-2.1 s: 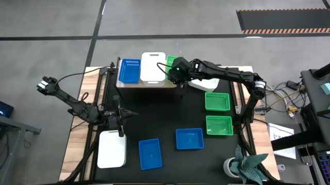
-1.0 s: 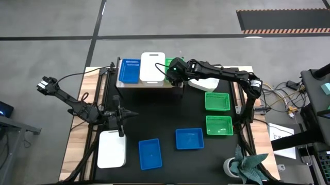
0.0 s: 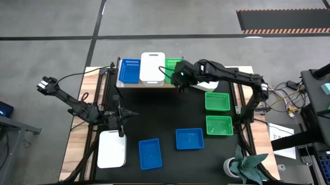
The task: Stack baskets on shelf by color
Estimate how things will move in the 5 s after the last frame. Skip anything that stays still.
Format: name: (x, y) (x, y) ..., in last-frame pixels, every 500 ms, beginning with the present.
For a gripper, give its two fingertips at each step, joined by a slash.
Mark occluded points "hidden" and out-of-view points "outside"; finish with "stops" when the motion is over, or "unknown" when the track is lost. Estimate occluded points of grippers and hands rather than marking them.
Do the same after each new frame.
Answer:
left gripper: (139, 114)/(139, 115) (146, 125)/(145, 126) (153, 136)/(152, 138) (153, 146)/(152, 148) (146, 148)/(145, 150) (145, 143)/(144, 144) (146, 140)/(145, 142) (147, 145)/(148, 148) (149, 150)/(151, 155) (147, 151)/(150, 155) (141, 150)/(146, 152)
right gripper: (182, 74)/(188, 73) (184, 94)/(188, 92) (187, 113)/(188, 111) (188, 125)/(188, 123) stops

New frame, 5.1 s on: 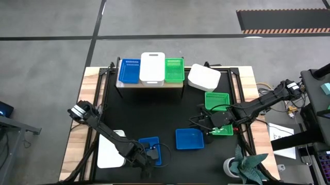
blue plastic basket: (150, 152) (148, 149) (148, 137) (147, 112) (139, 85) (128, 64) (126, 61) (127, 63) (128, 66) (129, 69) (129, 70)
left gripper: (140, 150)/(145, 151) (138, 148)/(141, 149) (139, 138)/(140, 138) (136, 114)/(138, 115) (128, 87)/(129, 88) (118, 66)/(120, 66) (117, 63)/(118, 63) (117, 65)/(119, 65) (119, 67)/(120, 67) (119, 70)/(122, 70) (118, 71)/(123, 71)

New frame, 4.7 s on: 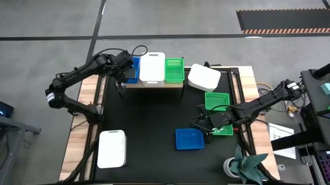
left gripper: (119, 70)/(122, 70) (118, 71)/(124, 71) (121, 77)/(127, 78) (120, 104)/(126, 106) (118, 131)/(124, 134) (115, 153)/(122, 156) (110, 152)/(117, 155) (104, 152)/(112, 154) (100, 152)/(106, 153) (101, 152)/(103, 153) (103, 152)/(105, 153)

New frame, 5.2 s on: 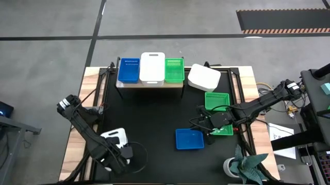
white plastic basket: (115, 149) (124, 143) (143, 125) (156, 94) (154, 63) (149, 56) (150, 61) (150, 61) (150, 64) stops
left gripper: (104, 152)/(106, 153) (111, 144)/(113, 145) (129, 125)/(131, 125) (141, 95)/(143, 95) (140, 65)/(143, 66) (137, 59)/(139, 59) (138, 62)/(140, 63) (139, 63)/(141, 64) (139, 65)/(141, 66) stops
right gripper: (190, 129)/(189, 127) (190, 129)/(189, 127) (190, 129)/(189, 127) (190, 129)/(189, 127) (190, 129)/(189, 127) (190, 129)/(189, 127) (190, 129)/(189, 127) (190, 129)/(189, 127) (190, 128)/(189, 126) (188, 116)/(188, 114) (187, 104)/(187, 102)

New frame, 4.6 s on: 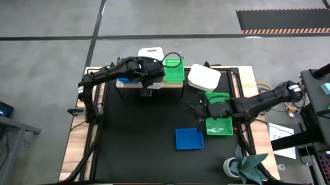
left gripper: (139, 66)/(141, 67) (137, 67)/(142, 68) (136, 68)/(143, 69) (141, 73)/(147, 74) (149, 81)/(152, 82) (147, 77)/(150, 77) (151, 84)/(153, 85) (160, 117)/(160, 118) (153, 109)/(153, 110) (146, 102)/(147, 103) (142, 96)/(142, 97)
right gripper: (187, 113)/(187, 111) (187, 102)/(187, 100) (188, 92)/(188, 90) (187, 94)/(187, 92) (186, 106)/(186, 104) (186, 107)/(186, 105) (189, 112)/(189, 109) (194, 122)/(193, 119) (197, 115)/(198, 113) (200, 108)/(204, 107) (201, 104)/(208, 102)

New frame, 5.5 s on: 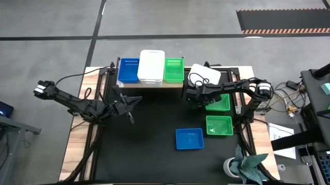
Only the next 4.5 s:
green plastic basket: (218, 101) (217, 101) (219, 98) (212, 92) (202, 85) (187, 73) (177, 65) (175, 66) (174, 68) (174, 69)
right gripper: (204, 102)/(207, 101) (204, 101)/(205, 101) (207, 100)/(208, 100) (208, 98)/(209, 96) (204, 91)/(205, 89) (193, 77)/(194, 77) (185, 69)/(187, 68) (183, 68)/(184, 68) (182, 70)/(184, 70) (180, 71)/(185, 70)

